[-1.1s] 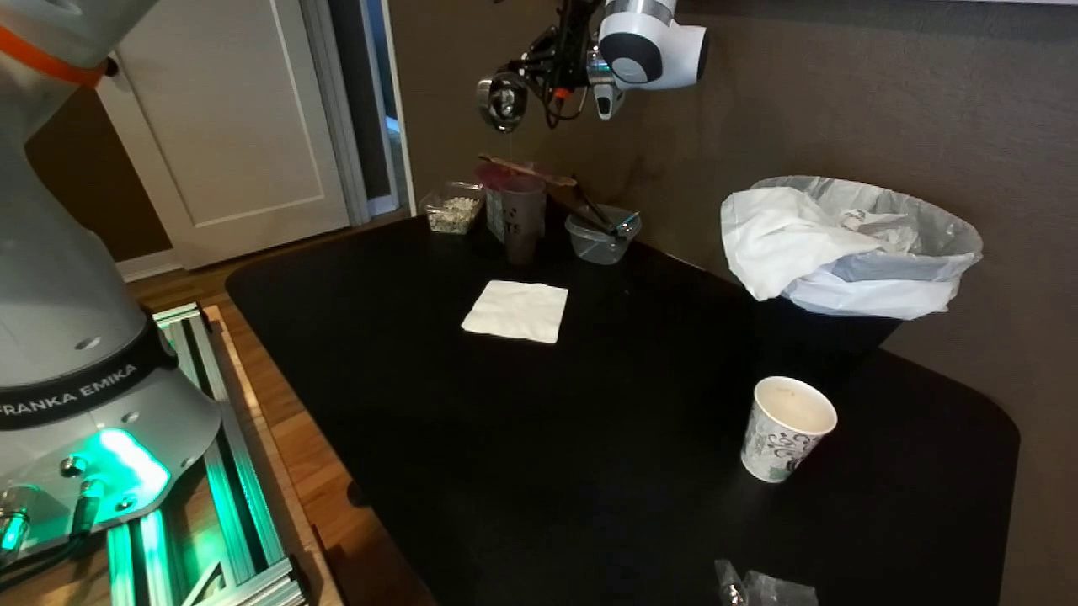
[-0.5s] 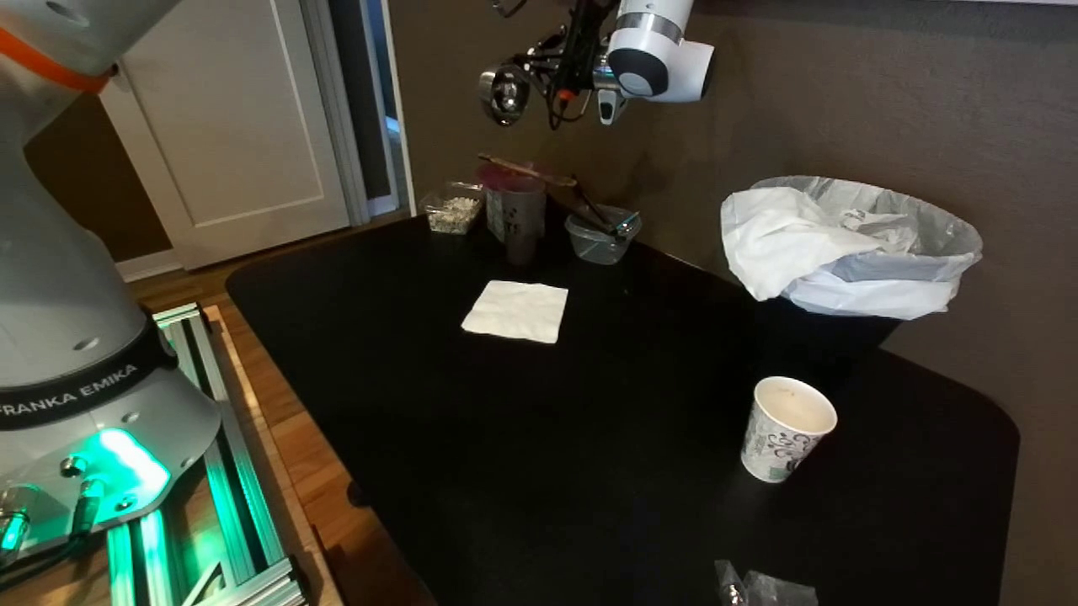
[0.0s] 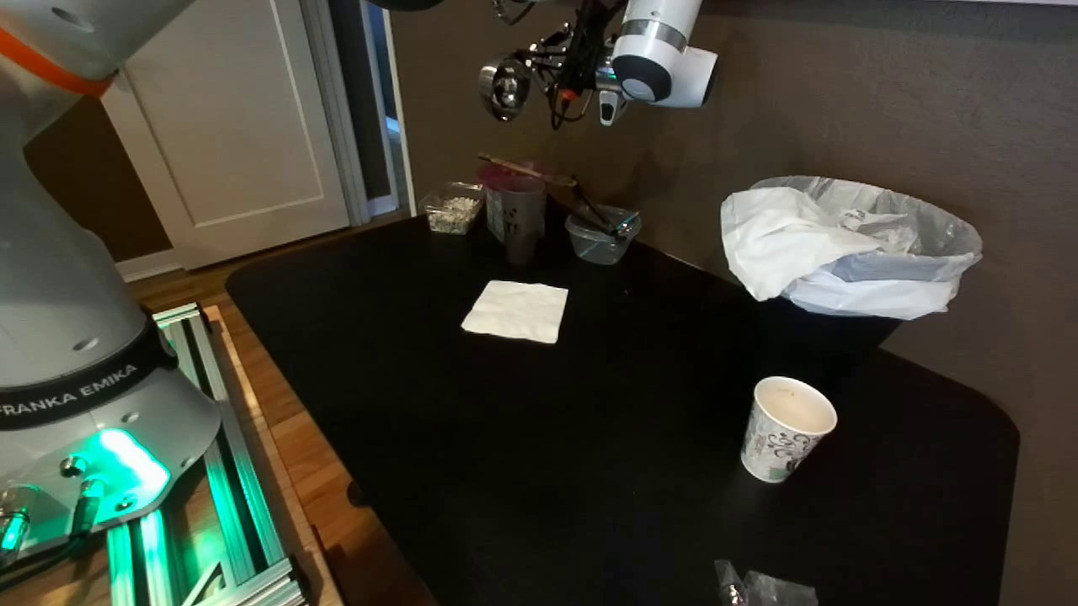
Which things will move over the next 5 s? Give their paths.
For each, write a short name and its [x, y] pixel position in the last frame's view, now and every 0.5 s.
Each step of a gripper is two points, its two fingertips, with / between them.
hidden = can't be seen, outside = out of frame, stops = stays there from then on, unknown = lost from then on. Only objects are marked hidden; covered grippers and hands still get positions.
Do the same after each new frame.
small steel bowl: [504, 89] [509, 86] [507, 82] [511, 79] [514, 75] [583, 103] [610, 165] [620, 211] [629, 249] [642, 283] [664, 310]
gripper: [517, 60]/[517, 58] [520, 55]/[521, 54] [519, 51]/[519, 50] [484, 21]/[483, 19] [487, 23]/[487, 22] [566, 73]/[565, 72] [603, 156]/[602, 156] [616, 165]/[615, 164] [622, 233]/[622, 232] [621, 260]/[620, 259] [641, 287]/[640, 286]

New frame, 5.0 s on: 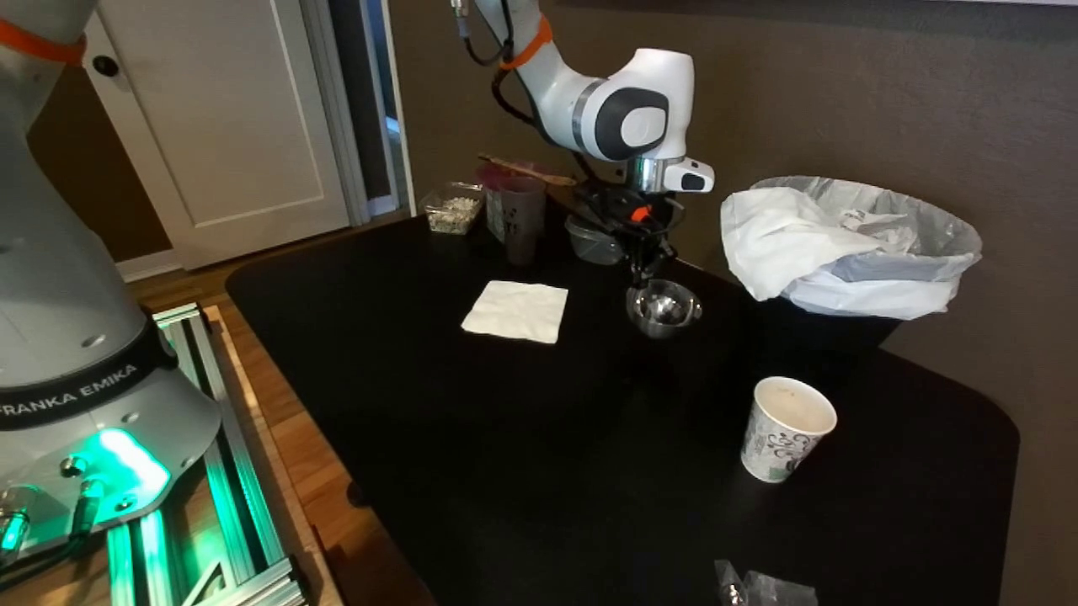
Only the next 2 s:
gripper: [641, 287]/[640, 286] [649, 302]/[648, 302] [662, 302]/[648, 294] [642, 267]/[608, 251] [577, 223]/[539, 211]

